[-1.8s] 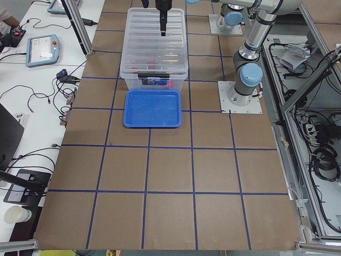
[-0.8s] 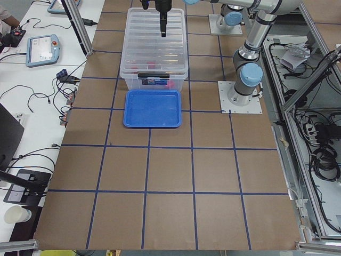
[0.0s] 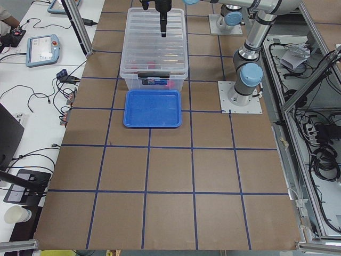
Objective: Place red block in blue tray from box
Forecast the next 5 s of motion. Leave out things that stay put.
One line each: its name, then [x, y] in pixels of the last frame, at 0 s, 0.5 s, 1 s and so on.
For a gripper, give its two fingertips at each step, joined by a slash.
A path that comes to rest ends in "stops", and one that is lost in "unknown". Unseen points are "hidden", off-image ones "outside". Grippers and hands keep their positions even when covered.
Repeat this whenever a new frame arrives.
clear plastic box lid: [155, 38] [155, 37] [155, 37] [155, 37] [155, 37] [155, 36] [155, 33] [155, 29] [156, 24] [156, 20] [156, 18]
robot's right gripper: outside [152, 6]/outside [152, 10]/[155, 3] [152, 10]/[155, 4] [152, 11]/[155, 4] [153, 12]/[156, 5] [153, 10]/[155, 3] [152, 5]/outside [153, 2]/outside outside outside

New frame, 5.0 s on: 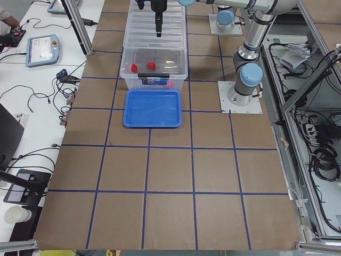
red block: [156, 82] [156, 82] [156, 82] [156, 82] [156, 82] [156, 82] [156, 82] [156, 81] [154, 79] [154, 73] [154, 67]
robot's left gripper: [160, 38]/[160, 27] [152, 49]/[152, 39] [147, 61]/[147, 51] [146, 69]/[147, 59] [148, 74]/[148, 64] [152, 79]/[151, 70] [154, 82]/[153, 73] [151, 83]/[151, 77] [149, 81]/[149, 77] [149, 77]/[149, 73] [151, 70]/[150, 66]

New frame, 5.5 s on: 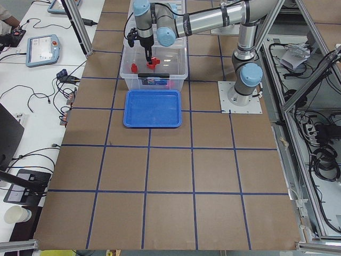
clear plastic box lid: [156, 17] [156, 17] [156, 17] [156, 17] [156, 17] [156, 17] [156, 17] [156, 17] [156, 22] [155, 28] [155, 34]
red block: [155, 61] [155, 79] [155, 97] [153, 105] [152, 110] stops
robot's left gripper: [150, 65]/[150, 62] [150, 84]/[150, 79] [150, 103]/[150, 99] [150, 112]/[151, 108] [149, 110]/[150, 101] [151, 83]/[152, 70] [158, 49]/[159, 38] [162, 44]/[163, 34] stops
robot's right gripper: outside outside outside outside outside outside outside outside outside [155, 2]/outside [154, 8]/[156, 1]

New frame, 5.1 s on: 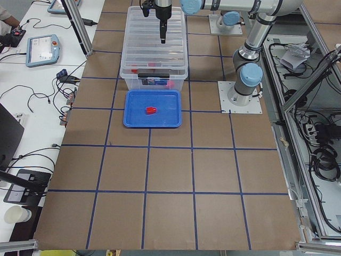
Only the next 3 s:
robot's right gripper: [154, 8]/[156, 1] [155, 10]/[156, 3] [154, 9]/[155, 1] outside outside stops

